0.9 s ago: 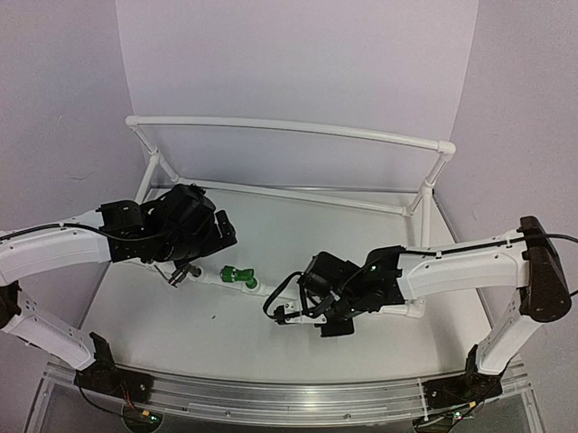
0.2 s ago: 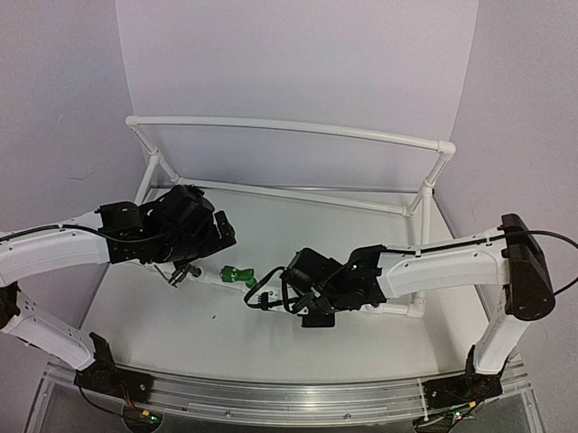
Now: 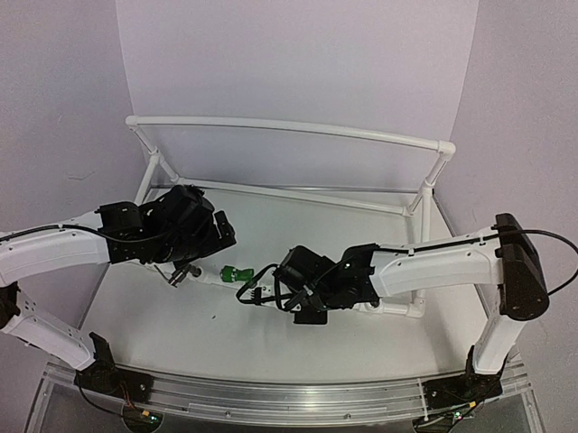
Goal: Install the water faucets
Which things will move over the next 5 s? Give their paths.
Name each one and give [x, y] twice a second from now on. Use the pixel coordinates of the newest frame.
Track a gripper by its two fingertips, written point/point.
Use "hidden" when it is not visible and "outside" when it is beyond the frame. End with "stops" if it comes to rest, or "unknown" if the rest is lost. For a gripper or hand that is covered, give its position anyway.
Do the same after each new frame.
orange faucet: hidden hidden [312, 283] [316, 282] [318, 281] [320, 280] [322, 280] hidden hidden [324, 278] [322, 278]
right gripper: [306, 306]/[317, 306] [299, 295]/[310, 295] [302, 282]/[313, 283] [309, 276]/[320, 278] [311, 273]/[323, 275] [314, 273]/[325, 274] [316, 272]/[330, 274] [314, 267]/[341, 278] [312, 262]/[353, 282] [309, 264]/[344, 283] [305, 264]/[337, 285]

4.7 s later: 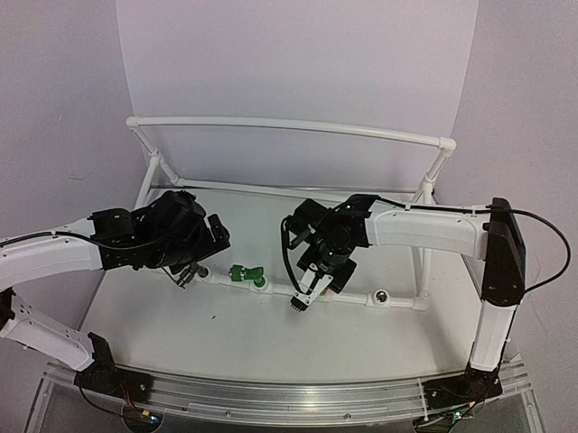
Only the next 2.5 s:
left gripper: [214, 215]/[181, 242] [215, 216]/[181, 242] [219, 212]/[183, 238] [219, 196]/[179, 219] [192, 172]/[153, 194] [170, 175]/[135, 195]
right gripper: [308, 266]/[337, 282] [303, 263]/[337, 287] [308, 254]/[344, 288] [332, 242]/[362, 272] [366, 232]/[389, 239] [396, 213]/[415, 224]

